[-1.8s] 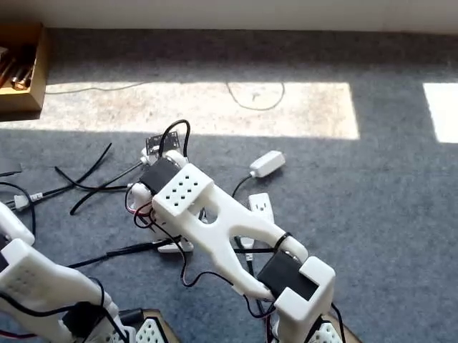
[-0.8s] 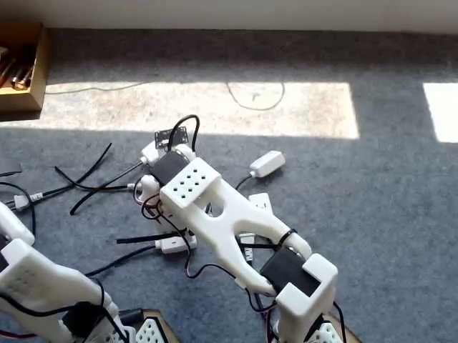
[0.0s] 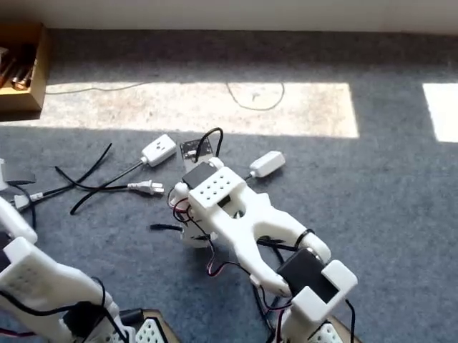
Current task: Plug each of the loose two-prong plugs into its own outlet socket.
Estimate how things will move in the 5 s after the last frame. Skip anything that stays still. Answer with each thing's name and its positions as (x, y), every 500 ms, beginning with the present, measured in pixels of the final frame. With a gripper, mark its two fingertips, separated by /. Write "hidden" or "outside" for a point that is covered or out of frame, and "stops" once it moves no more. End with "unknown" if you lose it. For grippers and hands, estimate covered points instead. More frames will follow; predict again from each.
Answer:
white outlet socket with black cord: (197, 237) (199, 237) (202, 238) (202, 246) (188, 257) (172, 251) (93, 171) hidden hidden hidden hidden
white two-prong plug with black cord: (210, 236) (214, 241) (219, 245) (222, 250) (212, 252) (200, 252) (119, 174) hidden hidden hidden hidden
left gripper: (36, 179)/(7, 186) (99, 196)/(70, 192) (163, 214)/(133, 198) (206, 238)/(184, 218) (201, 262)/(187, 241) (179, 262)/(167, 248) (101, 185)/(89, 173) outside outside outside (118, 158)/(84, 154)
right gripper: (200, 242)/(212, 231) (252, 243)/(274, 235) (303, 244)/(336, 240) (317, 252)/(355, 250) (312, 258)/(351, 256) stops

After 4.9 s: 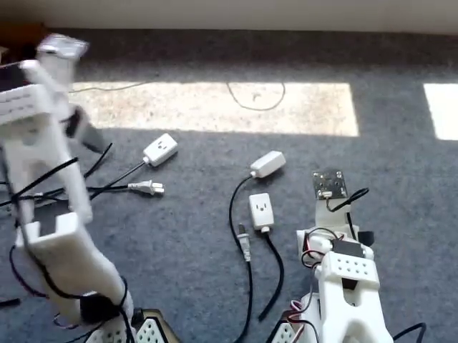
white outlet socket with black cord: (261, 212) (261, 212) (261, 212) (261, 213) (260, 213) (258, 215) (253, 218) (192, 156) (180, 194) (169, 232) (160, 263)
white two-prong plug with black cord: (245, 244) (245, 244) (245, 244) (245, 244) (245, 244) (243, 245) (238, 245) (205, 236) stops
left gripper: (103, 152)/(69, 149) (176, 184)/(145, 175) (248, 216)/(221, 202) (275, 227)/(251, 213) (272, 224)/(251, 214) (268, 224)/(249, 216) (262, 229)/(245, 219) (203, 176)/(188, 161) (177, 216)/(167, 196) (150, 256)/(147, 231) (140, 295)/(140, 262)
right gripper: (312, 258)/(351, 256) (319, 256)/(360, 259) (327, 254)/(369, 262) stops

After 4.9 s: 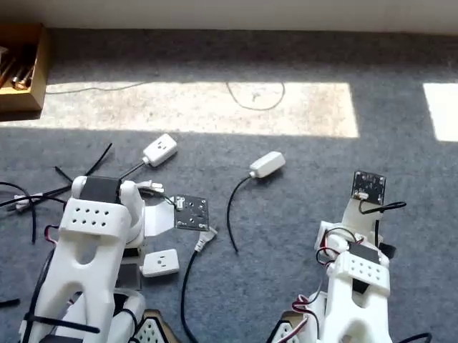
white outlet socket with black cord: (160, 263) (160, 262) (159, 261) (159, 260) (158, 256) (158, 254) (158, 251) (158, 243) (158, 239) stops
left gripper: (129, 288)/(131, 259) (161, 299)/(155, 264) (157, 280)/(149, 257) (158, 263)/(148, 250) (156, 238)/(141, 227) (146, 242)/(134, 223) (150, 267)/(141, 247) (149, 235)/(138, 221) (145, 188)/(130, 179) (131, 197)/(116, 178) (136, 208)/(125, 183)

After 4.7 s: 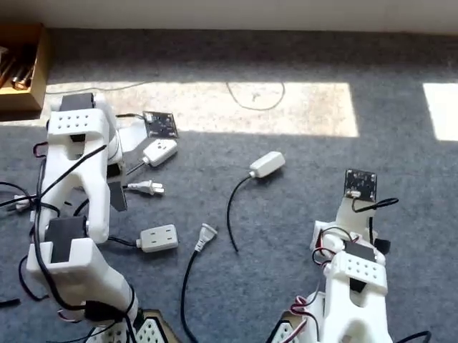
white two-prong plug with black cord: (205, 236) (205, 236) (205, 236) (205, 236) (205, 236) (205, 236) (206, 236) (206, 235) (229, 226) (271, 215) (271, 221)
left gripper: (122, 211)/(109, 184) (145, 207)/(136, 182) (133, 196)/(118, 184) (120, 189)/(103, 185) (110, 187)/(95, 186) (111, 190)/(95, 187) (110, 193)/(93, 188) (105, 194)/(89, 190) (100, 194)/(85, 191) (110, 203)/(92, 198) (125, 212)/(103, 204)
right gripper: (324, 252)/(367, 257) (323, 252)/(366, 258) (277, 249)/(313, 241) (232, 251)/(261, 235) (196, 260)/(222, 244) (198, 261)/(223, 246) (200, 259)/(222, 244) (203, 250)/(218, 237) (228, 234)/(237, 222) (271, 223)/(279, 211) (270, 229)/(278, 217)

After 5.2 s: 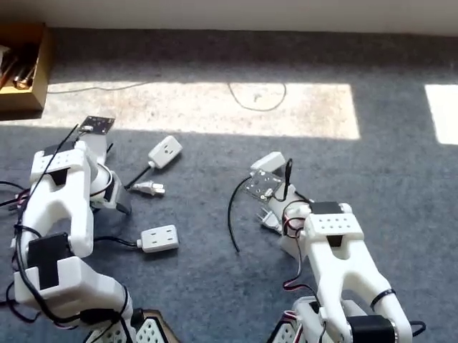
white two-prong plug with black cord: (272, 222) (270, 223) (268, 224) (251, 227) (223, 232) (196, 236) (190, 239) (192, 237) (191, 237) hidden hidden
left gripper: (130, 213)/(107, 204) (125, 209)/(104, 201) (121, 205)/(101, 198) (130, 208)/(112, 204) (147, 217)/(130, 214) (165, 226)/(149, 224) (174, 235)/(158, 232) (179, 235)/(162, 234) (180, 234)/(163, 234) (153, 224)/(141, 215) (93, 170)/(68, 171)
right gripper: (271, 229)/(280, 218) (269, 230)/(277, 219) (267, 231)/(275, 219) (250, 234)/(258, 222) (222, 239)/(230, 227) (195, 243)/(203, 232) (191, 246)/(199, 234) (192, 244)/(200, 233) (191, 244)/(199, 232) (200, 249)/(205, 236) (171, 218)/(175, 206)

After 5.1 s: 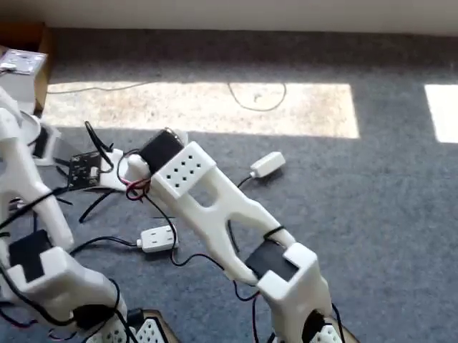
white outlet socket with black cord: (158, 239) (158, 239) (158, 239) (158, 240) (158, 240) (159, 239) (159, 238) (159, 237) (160, 236) (168, 236) (192, 235)
white two-prong plug with black cord: hidden hidden (171, 228) (162, 228) (160, 231) (164, 231) (164, 232) (165, 231) (168, 231) (178, 232) (203, 236)
right gripper: (164, 210)/(167, 198) (165, 221)/(168, 209) (167, 232)/(169, 220) (158, 233)/(160, 221) (157, 235)/(159, 223) (160, 235)/(162, 224) (161, 236)/(163, 224) (161, 235)/(164, 224) (164, 236)/(167, 224) (173, 238)/(176, 226) (193, 242)/(198, 230)

